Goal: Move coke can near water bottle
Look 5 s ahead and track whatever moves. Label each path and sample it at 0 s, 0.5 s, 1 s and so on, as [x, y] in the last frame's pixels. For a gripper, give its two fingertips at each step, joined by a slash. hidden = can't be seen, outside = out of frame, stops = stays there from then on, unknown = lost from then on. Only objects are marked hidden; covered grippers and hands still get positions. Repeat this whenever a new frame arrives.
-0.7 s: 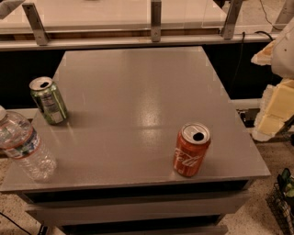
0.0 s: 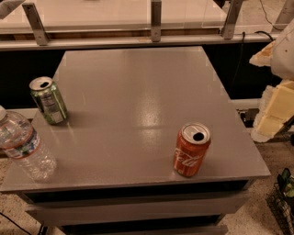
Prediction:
red coke can: [191, 150] [191, 150] [191, 150] [191, 150] [191, 150] [190, 157] [187, 154] [176, 143] [151, 128] [124, 121] [116, 122]
robot gripper: [250, 61]/[257, 140] [228, 75]/[241, 156] [206, 89]/[225, 172] [188, 100]/[212, 184] [178, 113]/[198, 182] [175, 129]/[187, 173] [171, 131]/[180, 166] [160, 120]/[167, 154] [134, 104]/[140, 136] [106, 95]/[112, 127] [97, 97]/[102, 128]

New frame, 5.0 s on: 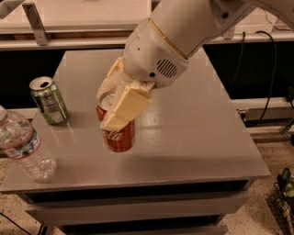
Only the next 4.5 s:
red coke can: [116, 122] [97, 125] [75, 129] [59, 135] [61, 139] [58, 148] [60, 150] [66, 149] stops
robot gripper: [97, 97]/[102, 128] [79, 99]/[84, 130] [54, 104]/[61, 136] [37, 110]/[44, 141] [39, 117]/[49, 147] [32, 127]/[47, 157] [34, 126]/[55, 163] [41, 120]/[69, 168] [45, 110]/[79, 171] [52, 98]/[91, 171]

